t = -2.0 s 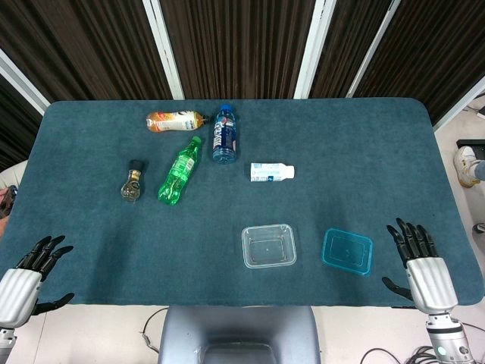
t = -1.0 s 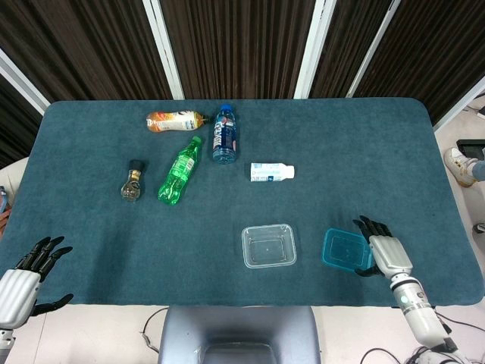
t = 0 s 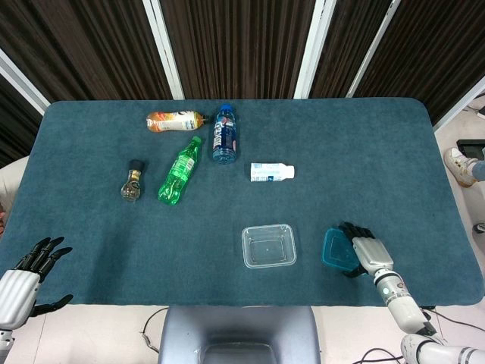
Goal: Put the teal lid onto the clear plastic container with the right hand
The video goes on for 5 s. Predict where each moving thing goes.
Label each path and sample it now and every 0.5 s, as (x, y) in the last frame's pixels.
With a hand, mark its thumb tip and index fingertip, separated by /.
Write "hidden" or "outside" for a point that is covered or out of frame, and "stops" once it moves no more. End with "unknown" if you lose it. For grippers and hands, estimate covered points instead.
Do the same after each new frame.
teal lid: (347, 251) (346, 249) (344, 246) (330, 245) (302, 249) (277, 249) (272, 248) (272, 248) (268, 246) stops
right robot hand: (343, 272)/(339, 227) (341, 271)/(338, 226) (339, 268)/(337, 228) (328, 268)/(323, 234) (305, 274)/(292, 241) (283, 271)/(268, 241) (278, 270)/(262, 238) (277, 269)/(260, 231) (274, 268)/(256, 226) stops

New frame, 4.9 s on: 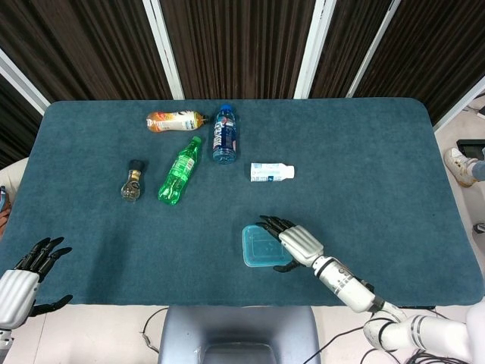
right robot hand: (274, 268)/(256, 224) (276, 263)/(259, 224) (283, 265)/(264, 224) (280, 264)/(263, 222) (271, 246)/(262, 231) (268, 246)/(258, 234) (269, 245)/(261, 234) (270, 251)/(261, 238) (267, 269)/(254, 254) (264, 275)/(250, 260) (264, 274)/(249, 259)

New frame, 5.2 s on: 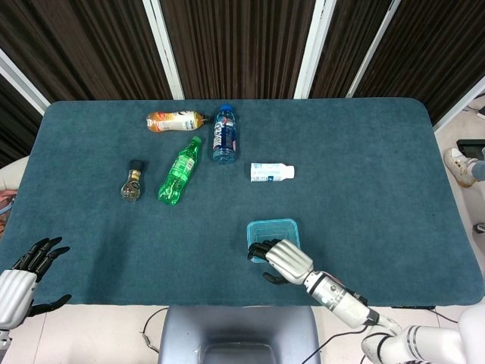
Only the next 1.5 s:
right robot hand: (264, 274)/(249, 259) (264, 273)/(250, 258) (264, 273)/(250, 258) (273, 268)/(257, 249)

